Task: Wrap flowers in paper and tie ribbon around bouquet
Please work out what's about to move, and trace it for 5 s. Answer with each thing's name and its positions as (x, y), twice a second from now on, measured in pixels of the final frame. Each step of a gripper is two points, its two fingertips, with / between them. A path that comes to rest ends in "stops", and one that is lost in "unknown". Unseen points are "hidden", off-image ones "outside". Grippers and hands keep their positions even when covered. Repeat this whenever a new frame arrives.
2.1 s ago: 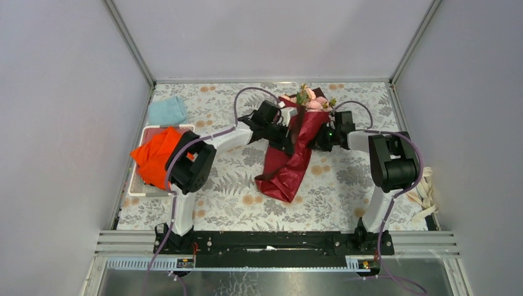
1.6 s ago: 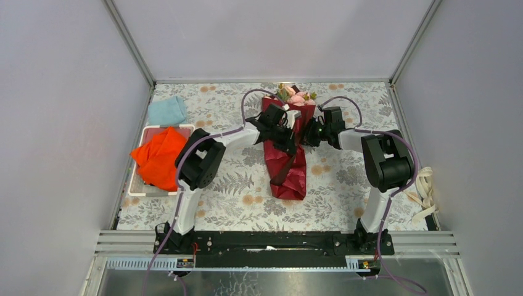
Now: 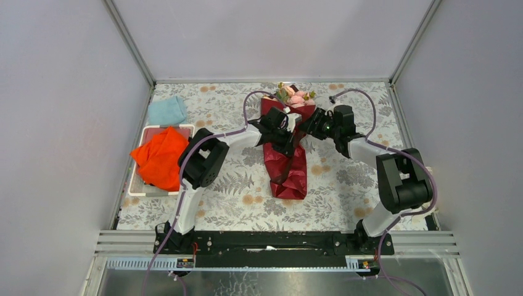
robot's left gripper: (293, 154)/(293, 154) (286, 147)/(296, 157) (269, 164)/(279, 182) (278, 183)/(279, 186) (296, 189)/(296, 198) (304, 186)/(304, 202) (290, 191)/(289, 199) (292, 180)/(292, 200) (272, 174)/(275, 192) (283, 192)/(283, 192) (283, 201)/(283, 201)
robot's right gripper: (297, 126)/(304, 130) (307, 133)/(307, 133) (308, 136)/(308, 136) (308, 136)/(308, 136) (309, 136)/(309, 136) (309, 136)/(309, 136) (312, 131)/(312, 131) (311, 136)/(311, 136) (311, 136)/(311, 136) (310, 137)/(310, 137) (310, 129)/(317, 132)

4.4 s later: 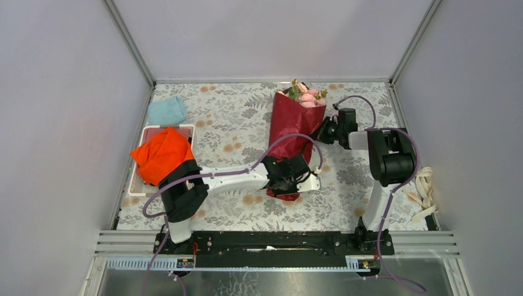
robot's left gripper: (281, 191)/(281, 191) (283, 201)/(283, 201) (284, 200)/(283, 202) (291, 197)/(288, 209) (292, 194)/(292, 194) (285, 205)/(285, 205) (291, 213)/(291, 215) (302, 189)/(302, 191) (302, 196)/(302, 197) (302, 195)/(302, 197) (294, 180)/(295, 196)
robot's right gripper: (311, 137)/(311, 137) (310, 130)/(316, 132) (304, 149)/(315, 154) (301, 163)/(301, 163) (300, 160)/(300, 160) (300, 160)/(300, 160) (300, 159)/(300, 159) (300, 158)/(300, 158) (304, 150)/(317, 155) (301, 145)/(312, 151) (303, 155)/(303, 155)

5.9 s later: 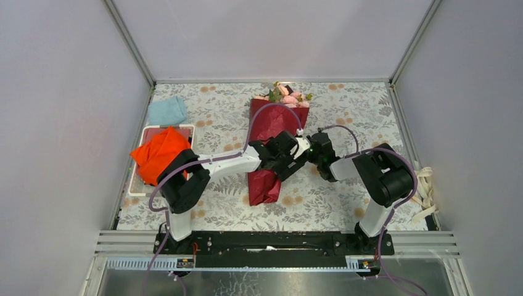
pink flower bouquet in red paper: (275, 140) (275, 140) (274, 138) (272, 137) (272, 137) (272, 137) (272, 136) (272, 136) (271, 135) (270, 134) (267, 129)
cream ribbon: (422, 195) (422, 195) (422, 195) (422, 195) hidden hidden hidden (361, 144) (353, 150) (337, 162) (311, 175)
robot's left gripper: (275, 157)/(287, 174) (278, 157)/(286, 167) (279, 159)/(279, 159) (277, 159)/(277, 159) (277, 159)/(277, 159) (277, 159)/(277, 159) (276, 159)/(276, 159) (274, 157)/(274, 157) (273, 157)/(273, 157) (273, 157)/(273, 157) (265, 149)/(265, 149)
robot's right gripper: (281, 150)/(281, 150) (281, 149)/(281, 149) (278, 146)/(280, 148) (335, 122)/(350, 134) (401, 162)/(413, 182) (393, 160)/(401, 176) (348, 155)/(348, 155) (320, 135)/(320, 135) (376, 63)/(376, 63) (338, 115)/(338, 115) (265, 173)/(265, 173)

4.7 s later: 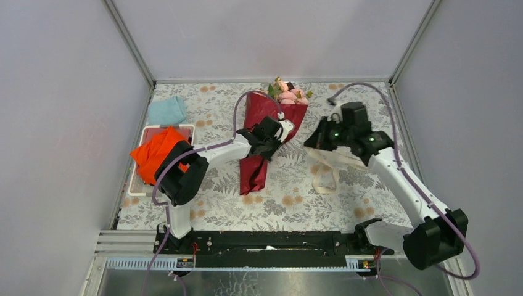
cream ribbon: (330, 168) (298, 183) (281, 195) (283, 194) (301, 180) (310, 178) (315, 179) (318, 176) (319, 172) stops
robot's left gripper: (271, 154)/(271, 154) (264, 148)/(264, 148) stops
robot's right gripper: (305, 143)/(305, 143) (258, 204)/(260, 201) (292, 165)/(304, 163) (307, 156)/(321, 158) (335, 138)/(335, 138) (363, 126)/(378, 131) (275, 206)/(278, 192) (272, 228)/(269, 211) (282, 186)/(282, 186) (278, 158)/(292, 156) (271, 129)/(280, 144)

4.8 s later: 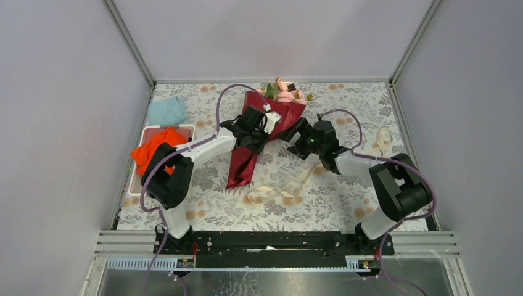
pink flower bouquet in red paper: (264, 130) (264, 131) (267, 131) (271, 131) (272, 130) (280, 124) (285, 121) (288, 130) (291, 149) stops
cream ribbon: (317, 170) (317, 170) (317, 170) (317, 170) (315, 171) (299, 179) (288, 180) (286, 167) (271, 153) stops
robot's left gripper: (263, 150)/(263, 150) (264, 151)/(264, 151) (268, 154)/(275, 165) (283, 181)/(284, 197) (276, 194)/(276, 196) (254, 211)/(254, 211) (234, 196)/(234, 196) (238, 158)/(238, 158) (239, 138)/(239, 138) (258, 157)/(261, 169) (226, 140)/(239, 149)
robot's right gripper: (276, 135)/(287, 148) (266, 135)/(270, 143) (271, 136)/(271, 136) (275, 136)/(275, 136) (275, 135)/(275, 135) (282, 127)/(282, 127) (289, 124)/(289, 124) (294, 131)/(294, 131) (298, 155)/(298, 155) stops

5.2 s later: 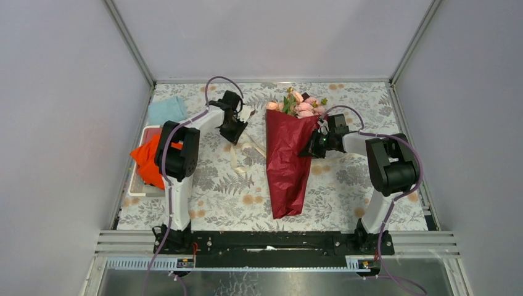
cream ribbon: (272, 155) (277, 155) (281, 156) (286, 157) (287, 154) (288, 151) (288, 150) (284, 151) (288, 146) (291, 146) (294, 146)
robot's left gripper: (232, 141)/(236, 144) (248, 110)/(248, 110) (287, 145)/(287, 145) (294, 161)/(294, 161) (294, 162)/(294, 162) (295, 162)/(295, 162) (294, 161)/(294, 161) (286, 149)/(286, 149) (286, 137)/(286, 137) (321, 137)/(321, 137) (305, 124)/(305, 124)
robot's right gripper: (298, 156)/(298, 156) (298, 157)/(298, 157) (297, 156)/(298, 156) (318, 126)/(332, 134) (358, 129)/(372, 140) (373, 131)/(373, 131) (318, 108)/(318, 108) (285, 151)/(285, 151) (281, 132)/(281, 132) (272, 135)/(275, 136) (297, 125)/(301, 127)

